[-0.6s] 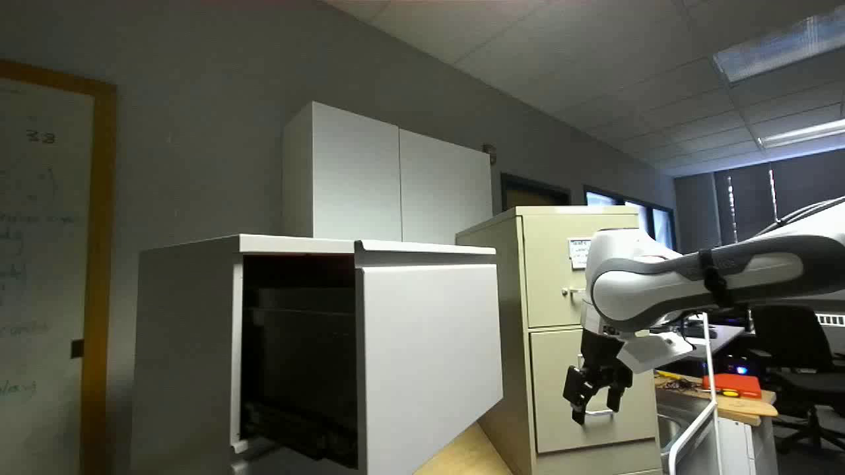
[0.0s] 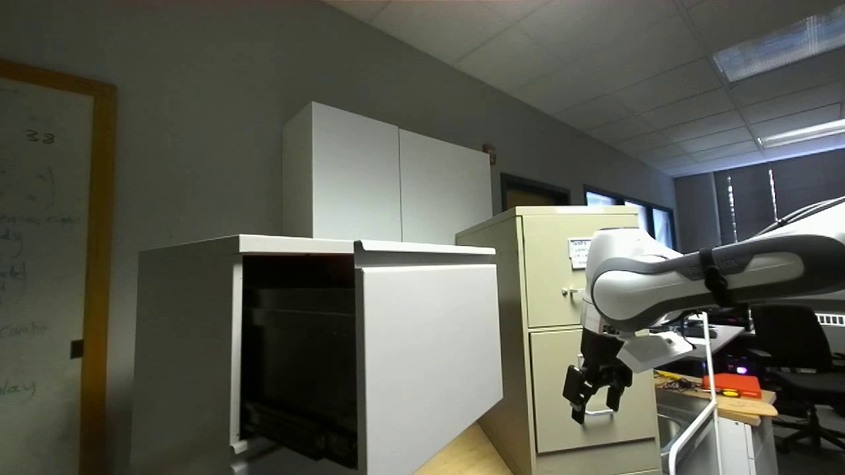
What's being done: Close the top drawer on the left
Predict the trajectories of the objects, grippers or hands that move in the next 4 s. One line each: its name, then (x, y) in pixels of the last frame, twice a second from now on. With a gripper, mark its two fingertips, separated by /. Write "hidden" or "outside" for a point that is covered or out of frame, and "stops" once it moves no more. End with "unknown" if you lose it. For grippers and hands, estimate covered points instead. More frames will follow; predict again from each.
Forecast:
light gray cabinet drawer: (379, 355) (379, 355) (379, 355) (379, 355) (379, 355) (379, 355) (366, 353) (345, 350) (325, 347)
black robot gripper: (580, 422)/(614, 410) (578, 420)/(612, 408) (576, 418)/(610, 405) (556, 396)/(584, 384) (523, 362)/(542, 351) (489, 327)/(501, 318) (465, 320)/(476, 312) (434, 317)/(447, 309) (408, 314)/(421, 306)

